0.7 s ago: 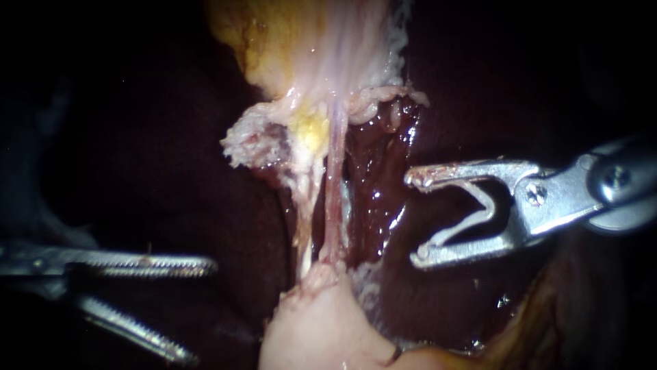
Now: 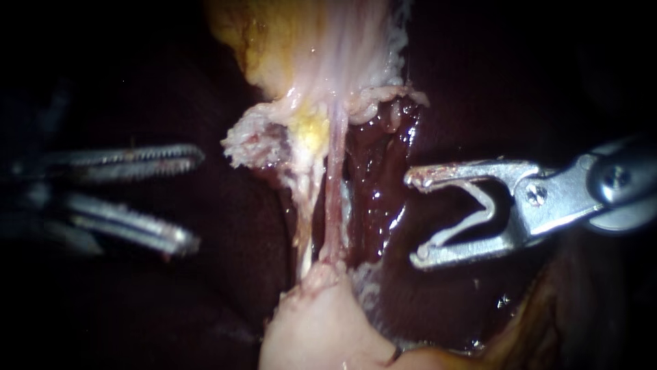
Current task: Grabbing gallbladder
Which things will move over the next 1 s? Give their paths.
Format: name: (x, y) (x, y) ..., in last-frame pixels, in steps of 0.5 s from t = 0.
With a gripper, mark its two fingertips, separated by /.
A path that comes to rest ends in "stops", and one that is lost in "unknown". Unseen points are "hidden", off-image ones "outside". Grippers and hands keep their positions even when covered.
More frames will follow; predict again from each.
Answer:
left gripper: (200, 156)/(196, 246) (237, 106)/(243, 166) (284, 105)/(293, 132)

